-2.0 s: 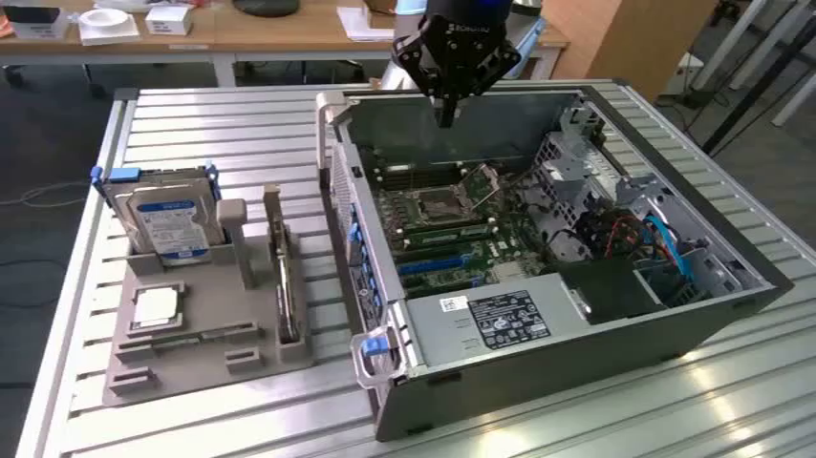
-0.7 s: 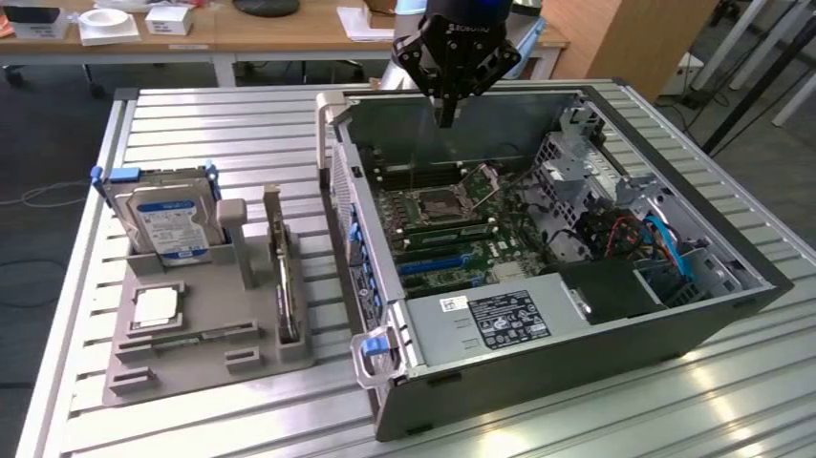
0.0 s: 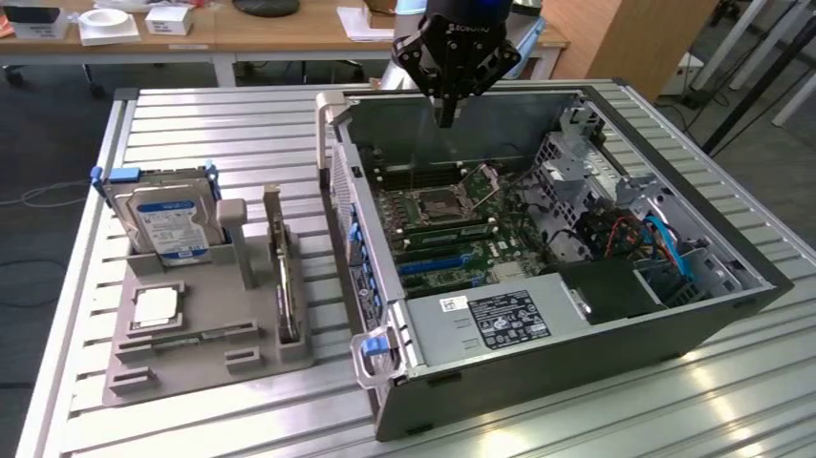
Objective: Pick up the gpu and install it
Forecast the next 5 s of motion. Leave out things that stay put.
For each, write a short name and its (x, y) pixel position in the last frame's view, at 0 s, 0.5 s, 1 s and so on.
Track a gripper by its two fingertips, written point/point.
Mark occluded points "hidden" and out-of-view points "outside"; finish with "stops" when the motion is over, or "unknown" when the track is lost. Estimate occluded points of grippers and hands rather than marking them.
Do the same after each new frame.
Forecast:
gripper: (441, 126)/(441, 126) (432, 127)/(432, 127) (422, 130)/(422, 130) (417, 136)/(417, 136) (413, 144)/(413, 144) (408, 154)/(408, 154) (397, 162)/(397, 162) (379, 167)/(379, 167) (357, 174)/(357, 174) (336, 184)/(336, 184) (316, 196)/(316, 196)

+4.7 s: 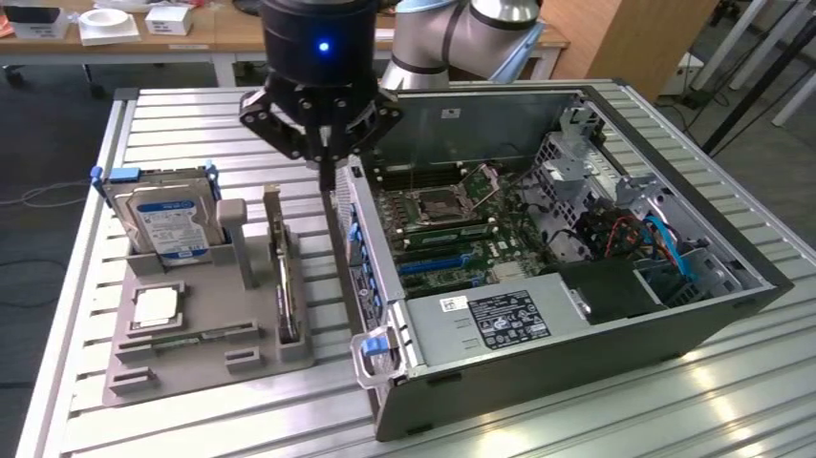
gripper: (328, 189)/(327, 189) (309, 200)/(309, 200) (294, 210)/(293, 210) (282, 219)/(282, 219) (280, 222)/(280, 222) (274, 224)/(274, 224) (274, 224)/(274, 224) (274, 224)/(274, 224) (274, 224)/(274, 224) (279, 224)/(270, 225) (291, 222)/(257, 225)

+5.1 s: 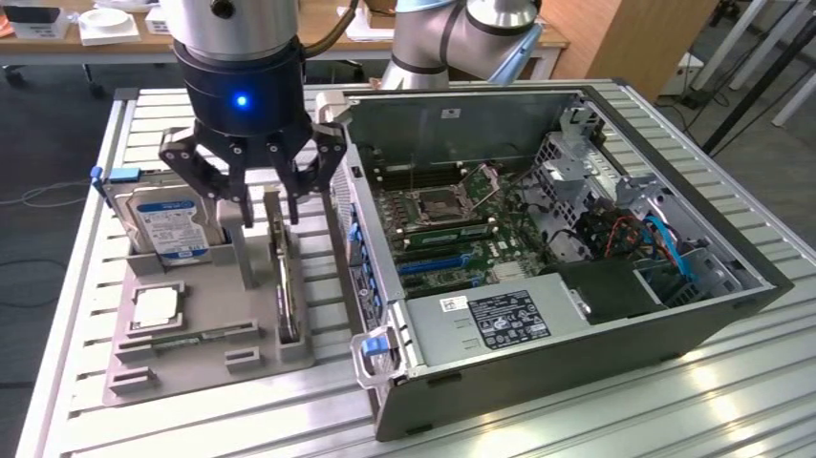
gripper: (292, 222)/(256, 225) (300, 220)/(247, 224) (300, 220)/(247, 224) (300, 220)/(247, 224) (300, 221)/(246, 226) (298, 224)/(245, 228) (298, 227)/(245, 232) (298, 230)/(246, 234) (298, 232)/(246, 236) (299, 233)/(247, 238) (300, 239)/(249, 243)

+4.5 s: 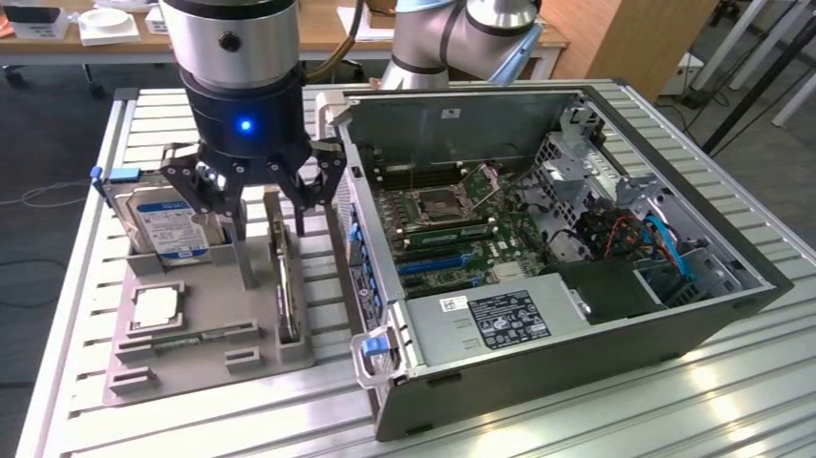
gripper: (299, 233)/(247, 238) (300, 239)/(249, 243) (300, 244)/(250, 249) (301, 250)/(251, 254) (302, 255)/(253, 259) (304, 260)/(256, 264) (305, 264)/(258, 269) (306, 269)/(260, 274) (308, 274)/(262, 278) (308, 278)/(264, 283) (309, 281)/(265, 286)

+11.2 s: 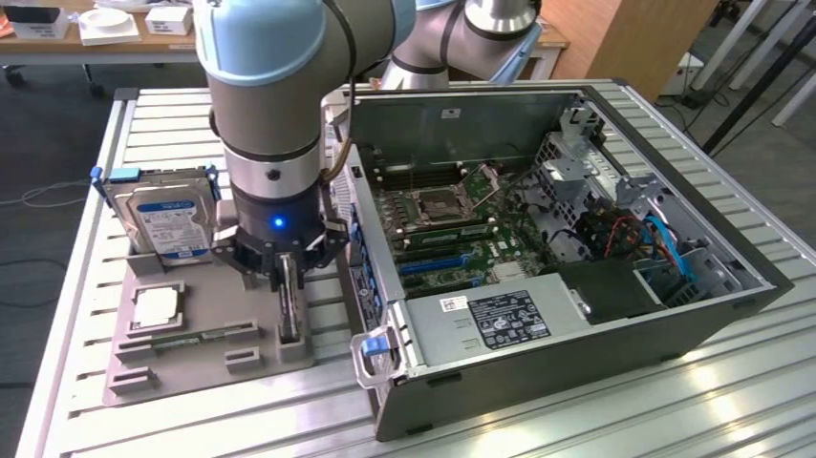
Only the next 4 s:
graphics card: (283, 270) (284, 270) (284, 270) (285, 270) (285, 270) (285, 267) (284, 260) (282, 247) (281, 239)
gripper: (300, 285)/(278, 287) (299, 286)/(279, 288) (297, 286)/(282, 288) (296, 286)/(281, 288) (295, 286)/(280, 288) (294, 284)/(279, 285) (294, 276)/(278, 278) (292, 265)/(276, 267) (290, 253)/(274, 254)

